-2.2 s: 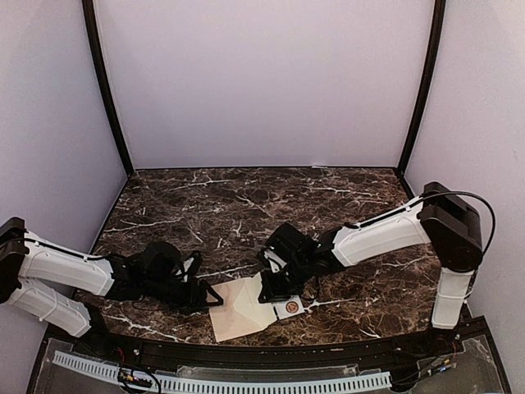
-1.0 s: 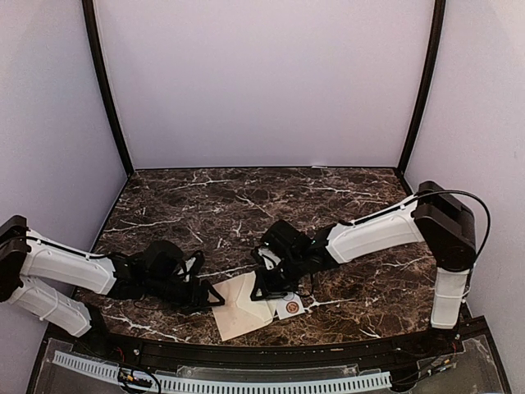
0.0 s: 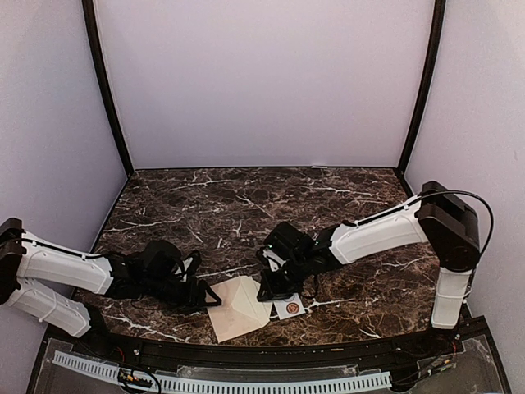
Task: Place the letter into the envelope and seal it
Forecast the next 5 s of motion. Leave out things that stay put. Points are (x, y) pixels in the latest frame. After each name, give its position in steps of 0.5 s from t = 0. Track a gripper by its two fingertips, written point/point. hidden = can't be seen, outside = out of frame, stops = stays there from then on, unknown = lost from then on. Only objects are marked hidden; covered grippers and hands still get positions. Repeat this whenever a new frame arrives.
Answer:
robot's left gripper: (207, 307)/(221, 302) (208, 307)/(221, 303) (208, 307)/(222, 302) (208, 307)/(222, 302) (204, 307)/(219, 302) (206, 308)/(219, 303) (208, 307)/(221, 303) (202, 302)/(215, 297) (200, 290)/(213, 285) (202, 300)/(214, 295) (203, 302)/(216, 296)
robot's right gripper: (259, 299)/(264, 298) (257, 300)/(258, 300) (251, 301)/(252, 301) (248, 302)/(248, 302) (252, 296)/(258, 296) (254, 300)/(254, 300) (250, 303)/(251, 303) (247, 296)/(255, 296) (265, 281)/(282, 281) (260, 289)/(276, 289) (250, 292)/(262, 292)

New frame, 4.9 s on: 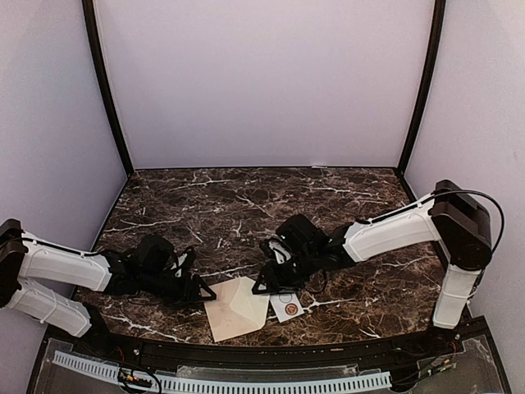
white sticker sheet: (284, 300) (284, 300) (284, 300) (284, 300) (283, 301) (282, 301) (281, 304) (287, 246) (272, 219) (264, 207) (263, 207)
round copper seal sticker: (291, 309) (291, 309) (291, 309) (291, 309) (291, 309) (290, 309) (290, 313) (294, 259) (280, 236) (273, 226) (272, 224)
robot's left gripper: (203, 302)/(215, 297) (204, 302)/(216, 296) (204, 301)/(216, 296) (215, 260)/(228, 256) (219, 290)/(230, 286) (223, 295)/(233, 291) (222, 295)/(232, 291) (222, 242)/(237, 238) (248, 238)/(257, 244) (260, 233)/(265, 237) (264, 225)/(265, 226)
robot's right gripper: (254, 292)/(265, 293) (232, 298)/(244, 298) (229, 303)/(242, 303) (268, 273)/(285, 275) (288, 287)/(301, 290) (281, 288)/(289, 290) (286, 293)/(286, 293) (291, 235)/(292, 235) (277, 198)/(277, 198) (273, 193)/(273, 193) (272, 193)/(272, 193)

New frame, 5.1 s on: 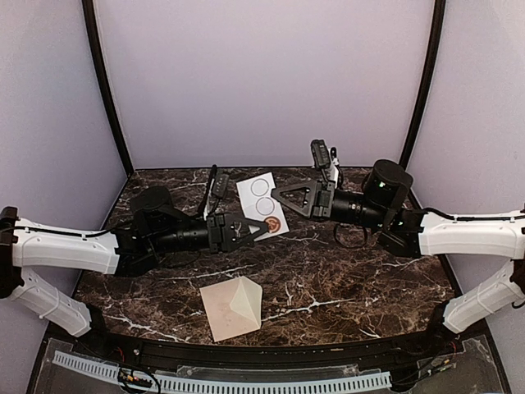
white sticker sheet: (262, 207) (258, 215) (254, 224) (253, 227) (253, 231) (253, 230) (253, 229) (253, 229) (256, 231) (259, 233) (257, 225)
round copper seal sticker: (272, 224) (267, 230) (263, 235) (262, 238) (262, 241) (263, 243) (264, 243) (264, 244) (264, 242) (264, 241) (267, 238)
robot's left gripper: (266, 227)/(267, 228) (265, 226)/(265, 226) (258, 237)/(258, 237) (260, 246)/(260, 246) (257, 245)/(258, 245) (259, 244)/(259, 244) (259, 244)/(259, 244) (259, 244)/(259, 244) (259, 243)/(259, 243) (252, 241)/(254, 241) (250, 241)/(251, 241)
robot's right gripper: (272, 193)/(272, 193) (272, 198)/(274, 201) (284, 221)/(290, 220) (271, 242)/(275, 240) (277, 231)/(281, 228) (269, 241)/(272, 239) (266, 242)/(269, 240) (265, 241)/(266, 239) (265, 239)/(265, 239) stops

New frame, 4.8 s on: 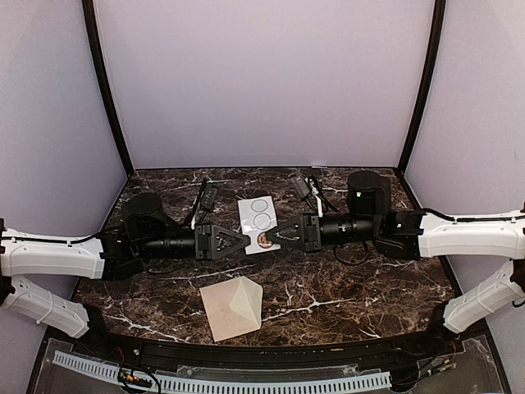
tan envelope: (231, 308) (231, 308) (231, 308) (231, 308) (229, 308) (227, 308) (227, 307) (235, 303) (243, 300) (244, 298) (238, 296)
folded cream letter: (232, 308) (232, 308) (232, 308) (232, 308) hidden hidden hidden hidden hidden hidden (238, 297)
white sticker sheet: (259, 225) (254, 227) (245, 247) (244, 246) (244, 246) (244, 246) (244, 246) (244, 246) (244, 246) hidden hidden
round copper seal sticker: (265, 240) (271, 233) (276, 238) (286, 243) (291, 246) (296, 249) (299, 251) (301, 255) (303, 258) stops
robot's left gripper: (249, 241)/(249, 241) (247, 237)/(247, 237) (232, 241)/(241, 240) (219, 252)/(245, 251) (237, 287)/(272, 290) (233, 296)/(268, 303) (229, 306)/(249, 309) (238, 308)/(240, 308) (268, 303)/(268, 303) (252, 304)/(262, 306) (247, 281)/(281, 291)
robot's right gripper: (266, 237)/(266, 237) (273, 230)/(273, 230) (277, 233)/(277, 233) (288, 238)/(288, 238) (295, 245)/(295, 245) (301, 247)/(301, 247) (300, 245)/(300, 245) (298, 248)/(299, 248) (304, 254)/(304, 254) stops

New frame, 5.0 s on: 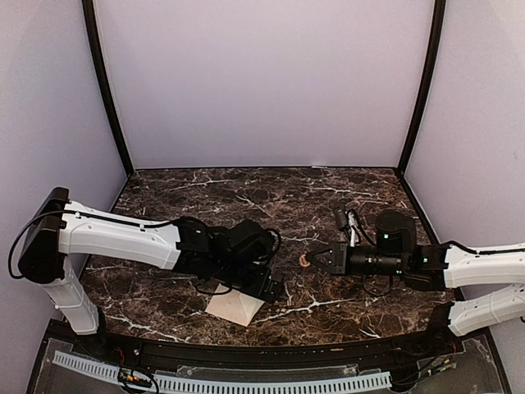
tan envelope: (237, 296) (236, 296) (234, 295) (235, 296) (238, 296) (240, 296) (244, 298) (251, 301) (261, 309) (259, 307) (255, 299)
round copper seal sticker: (304, 259) (304, 258) (303, 258) (295, 262) (273, 267) (257, 273) (252, 274) (267, 272) (286, 273) (300, 264) (299, 267)
robot's left gripper: (249, 281)/(282, 292) (242, 287)/(275, 301) (233, 293)/(265, 302) (234, 295)/(256, 298) (237, 297)/(250, 299) (240, 297)/(250, 299) (245, 298)/(251, 300) (254, 300)/(258, 303) (264, 309)/(268, 318) (254, 299)/(267, 320) (239, 298)/(260, 317)
robot's right gripper: (307, 257)/(307, 257) (306, 254)/(307, 254) (305, 254)/(305, 254) (298, 258)/(298, 258) (274, 264)/(274, 264) (257, 271)/(257, 271) (252, 272)/(252, 272) (271, 265)/(272, 265) (290, 265)/(291, 265) (304, 260)/(305, 260) (301, 264)/(301, 265)

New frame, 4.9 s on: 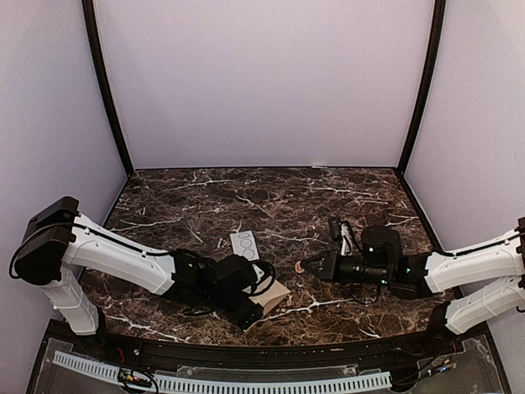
tan envelope: (255, 300) (251, 298) (256, 299) (264, 305) (267, 305) (268, 306) (270, 304) (272, 298) stops
round copper seal sticker: (299, 267) (293, 267) (282, 277) (270, 288) (264, 292) (275, 291) (288, 282) (303, 276) (317, 270) stops
robot's left gripper: (240, 297)/(261, 316) (237, 301)/(253, 310) (242, 303)/(253, 311) (248, 306)/(257, 316) (252, 307)/(260, 317) (253, 304)/(261, 316) (258, 296)/(265, 315) (282, 282)/(298, 304) (282, 284)/(301, 306) (278, 287)/(292, 302) (278, 289)/(290, 298)
robot's right gripper: (302, 264)/(302, 264) (296, 264)/(296, 264) (283, 275)/(283, 275) (270, 286)/(271, 286) (264, 290)/(264, 290) (277, 298)/(277, 298) (292, 279)/(292, 279) (307, 270)/(307, 270) (319, 265)/(320, 265) stops

